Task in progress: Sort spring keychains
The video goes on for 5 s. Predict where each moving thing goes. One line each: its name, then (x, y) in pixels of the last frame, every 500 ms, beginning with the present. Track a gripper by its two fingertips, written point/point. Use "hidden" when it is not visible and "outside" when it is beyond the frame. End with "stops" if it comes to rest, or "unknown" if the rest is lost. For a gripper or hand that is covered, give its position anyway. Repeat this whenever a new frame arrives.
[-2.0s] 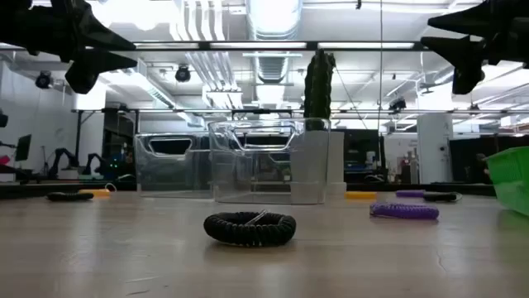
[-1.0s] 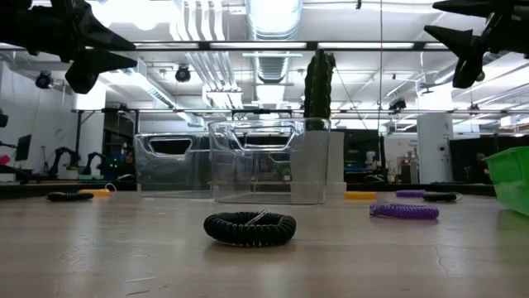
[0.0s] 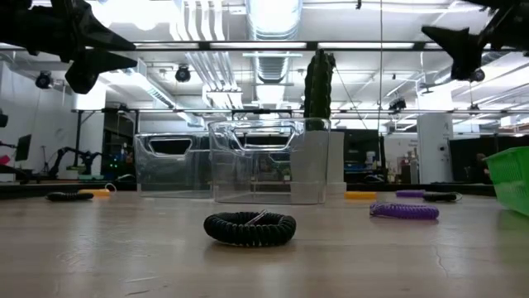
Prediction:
robot's right gripper: outside/(420, 29) (446, 62)/(451, 83) (452, 46)/(449, 66) (454, 56)/(450, 70) (448, 123)/(463, 126) (439, 158)/(461, 160) (440, 173)/(467, 176) (423, 176)/(451, 181) (437, 200)/(468, 199) (444, 208)/(465, 205) (451, 200)/(452, 200)

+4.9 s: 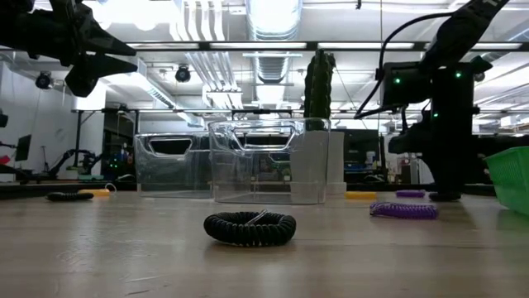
black spring keychain: (445, 196) (422, 156) (400, 7) hidden hidden hidden (453, 64) (488, 52) hidden hidden hidden
robot's right gripper: (453, 204)/(456, 204) (420, 157)/(421, 158) (392, 11)/(391, 12) outside outside outside (444, 78)/(444, 78) (483, 61)/(483, 62) outside outside outside

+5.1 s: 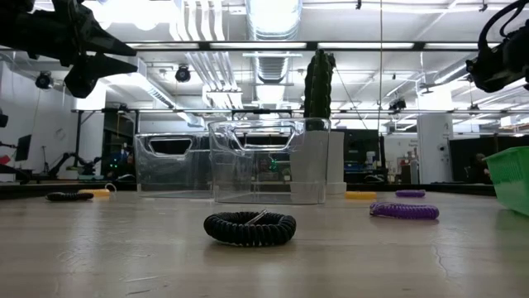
robot's left gripper: (138, 78)/(139, 66) (138, 78)/(139, 66) (138, 78)/(139, 66) (143, 64)/(144, 50) (165, 55)/(165, 40) (130, 83)/(133, 71) (94, 105)/(101, 94) (83, 127)/(91, 118) (82, 128)/(91, 119) (74, 144)/(89, 132) (71, 153)/(89, 140)
robot's right gripper: outside outside (474, 42)/(474, 46) (447, 17)/(447, 17) outside outside stops

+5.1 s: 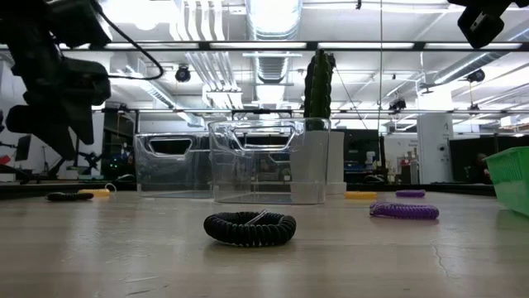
black spring keychain: (69, 196) (69, 196) (70, 196) (72, 196) (71, 196) (68, 195) (66, 184) (107, 113) (161, 58) hidden hidden
robot's left gripper: (71, 156)/(89, 143) (73, 174)/(90, 169) (77, 184)/(92, 183) (80, 192)/(95, 193) (72, 197)/(89, 198) (60, 198)/(68, 199) (56, 183)/(57, 183) (97, 111)/(97, 111) (189, 3)/(189, 3) outside outside

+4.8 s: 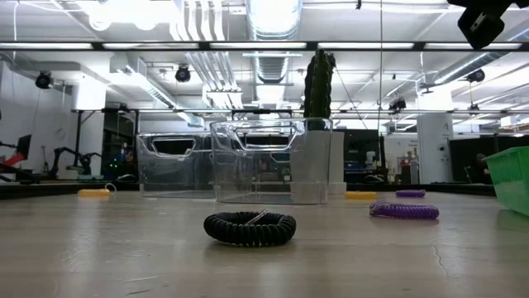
robot's right gripper: (448, 1)/(448, 1) outside outside outside outside outside outside outside outside outside outside

